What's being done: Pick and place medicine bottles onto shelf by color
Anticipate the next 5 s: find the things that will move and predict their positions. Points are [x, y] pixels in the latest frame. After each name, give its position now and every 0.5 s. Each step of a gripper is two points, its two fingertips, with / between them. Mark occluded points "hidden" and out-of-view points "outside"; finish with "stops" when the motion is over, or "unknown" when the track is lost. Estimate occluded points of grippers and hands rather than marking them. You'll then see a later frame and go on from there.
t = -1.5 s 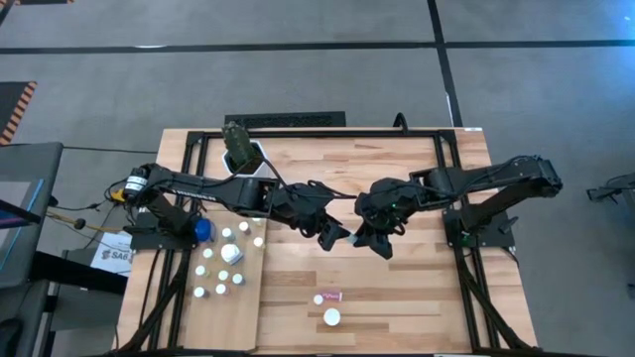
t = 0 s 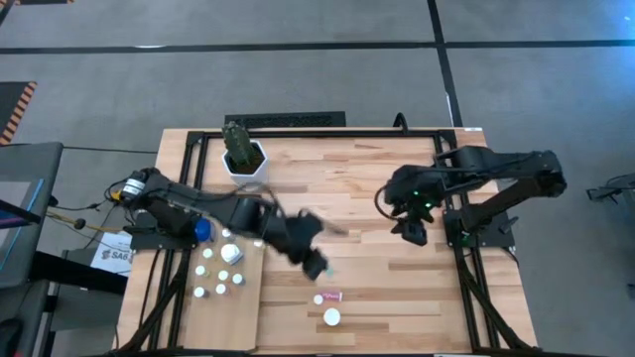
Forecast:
robot's left gripper: [326, 259]/[329, 263] [259, 309]/[265, 312] [217, 308]/[224, 309] [210, 303]/[216, 306] [212, 304]/[218, 306] [212, 304]/[218, 307] [211, 305]/[220, 308] [208, 308]/[219, 311] [221, 305]/[231, 309] [260, 277]/[269, 284] [267, 272]/[274, 283]
robot's right gripper: [391, 235]/[391, 218] [401, 225]/[402, 207] [397, 220]/[398, 202] [388, 215]/[391, 198] [386, 211]/[391, 194] [386, 211]/[391, 194] [386, 211]/[391, 194] [386, 211]/[391, 194] [377, 228]/[381, 210] [359, 264]/[363, 245] [331, 295]/[335, 277]

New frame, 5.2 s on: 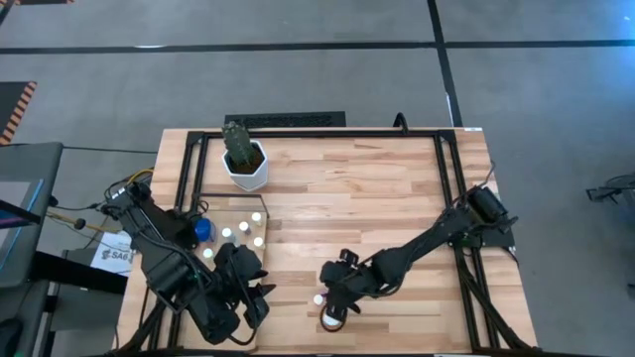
red bottle with white cap: [319, 299] [319, 299] [317, 302] [316, 299] [316, 300] [316, 301] [317, 294] [322, 266] [327, 238] [337, 214] [365, 207]
robot's left gripper: [268, 274]/[274, 285] [271, 277]/[278, 287] [271, 276]/[279, 286] [271, 275]/[278, 285] [271, 276]/[278, 286] [270, 277]/[277, 287] [269, 278]/[276, 288] [269, 278]/[275, 289] [265, 268]/[270, 281] [288, 229]/[294, 242] [345, 217]/[349, 231]
robot's right gripper: [322, 296]/[327, 279] [319, 309]/[322, 291] [317, 312]/[319, 294] [311, 306]/[314, 288] [310, 306]/[313, 288] [310, 309]/[312, 291] [309, 302]/[310, 295] [303, 290]/[304, 279] [310, 249]/[311, 237] [325, 219]/[327, 208] [358, 212]/[360, 201]

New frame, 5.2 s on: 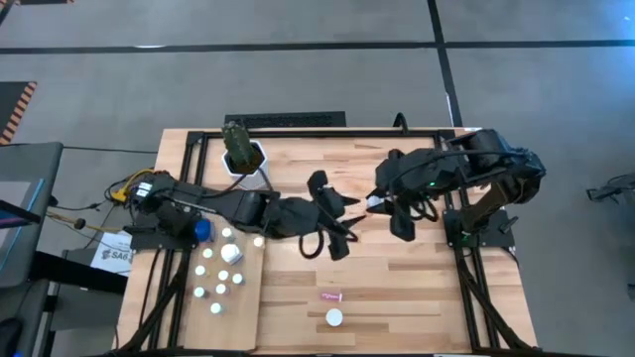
red bottle with white cap: [376, 204] [381, 202] [381, 202] [383, 195] [382, 183] [378, 189] [379, 202] [379, 200] [380, 193] [381, 178] [379, 157]
robot's left gripper: [359, 203]/[364, 216] [381, 196]/[385, 209] [384, 201]/[385, 206] [386, 200]/[387, 207] [395, 181]/[396, 188] [393, 185]/[393, 193] [394, 205]/[394, 214] [394, 196]/[394, 204] [394, 194]/[395, 202] [394, 176]/[395, 184] [392, 156]/[394, 164]
robot's right gripper: [368, 212]/[369, 200] [374, 209]/[373, 197] [375, 208]/[374, 195] [390, 207]/[390, 189] [407, 188]/[410, 168] [399, 200]/[404, 182] [410, 171]/[413, 159] [413, 162]/[415, 155] [417, 146]/[418, 140] [412, 140]/[411, 135] [425, 146]/[413, 142]

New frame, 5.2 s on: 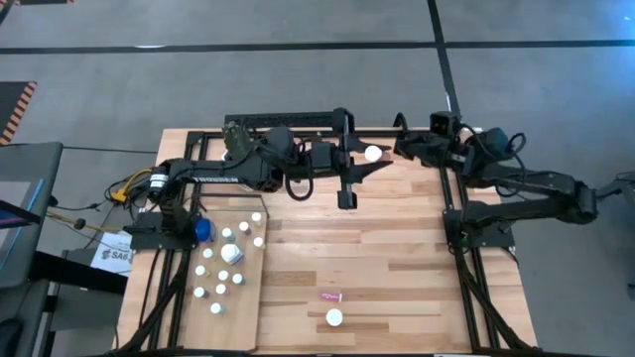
red bottle with white cap: [378, 155] [371, 162] [367, 162] [368, 161] [371, 160] [375, 159] stops
robot's left gripper: [391, 151]/[392, 159] [386, 160]/[385, 168] [382, 169]/[379, 176] [382, 166]/[379, 172] [386, 159]/[384, 164] [384, 166]/[383, 171] [385, 160]/[385, 164] [385, 162]/[385, 167] stops
robot's right gripper: [411, 145]/[397, 142] [404, 147]/[384, 149] [398, 158]/[378, 160] [395, 165]/[378, 163] [381, 161]/[373, 152] [381, 157]/[377, 146] [383, 165]/[379, 152] [374, 164]/[371, 152] [374, 163]/[370, 150] [369, 161]/[366, 150] [369, 160]/[367, 153]

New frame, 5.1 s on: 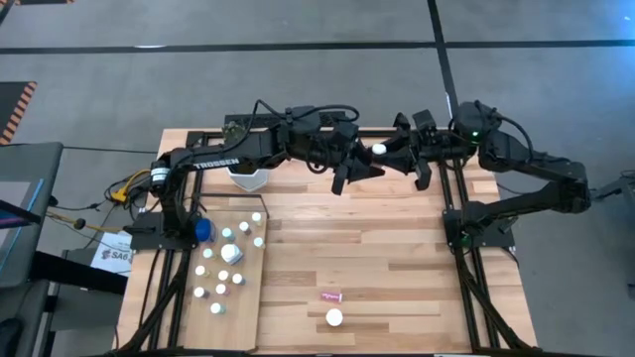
red bottle with white cap: [379, 157] [387, 161] [382, 154] [376, 155] [376, 153] [376, 152] [382, 152] [392, 172] [383, 186] [376, 186] [372, 183]
robot's left gripper: [385, 163]/[384, 171] [381, 169]/[380, 178] [382, 166]/[382, 176] [384, 165]/[383, 172] [385, 165]/[384, 170] [386, 163]/[385, 167] [384, 165]/[384, 171] [373, 174]/[374, 184] [372, 172]/[374, 180] [367, 176]/[369, 184] [367, 178]/[369, 186]
robot's right gripper: [370, 158]/[368, 151] [380, 162]/[378, 155] [375, 155]/[373, 147] [367, 158]/[366, 150] [368, 158]/[366, 150] [368, 162]/[366, 150] [370, 160]/[369, 153] [388, 182]/[388, 175] [376, 197]/[376, 190] [370, 197]/[370, 190] [366, 194]/[367, 187]

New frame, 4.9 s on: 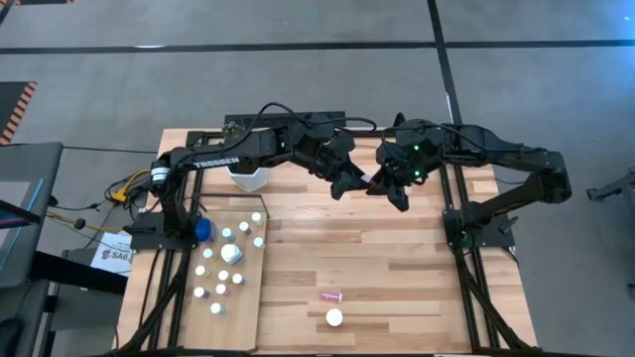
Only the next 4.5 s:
red bottle with white cap: [372, 183] [372, 183] [365, 190] [329, 222] [300, 250] hidden hidden hidden hidden [256, 304]
robot's left gripper: [367, 178]/[369, 186] [368, 179]/[369, 184] [367, 181]/[369, 185] [328, 220]/[331, 224] [288, 234]/[292, 240] [263, 255]/[268, 260] [243, 255]/[248, 259] [250, 255]/[255, 258] [262, 277]/[267, 280] [252, 299]/[256, 301]
robot's right gripper: [367, 195]/[367, 187] [367, 195]/[367, 187] [380, 199]/[381, 187] [397, 193]/[399, 179] [398, 190]/[398, 175] [393, 189]/[394, 174] [378, 187]/[381, 174] [368, 192]/[372, 179] stops

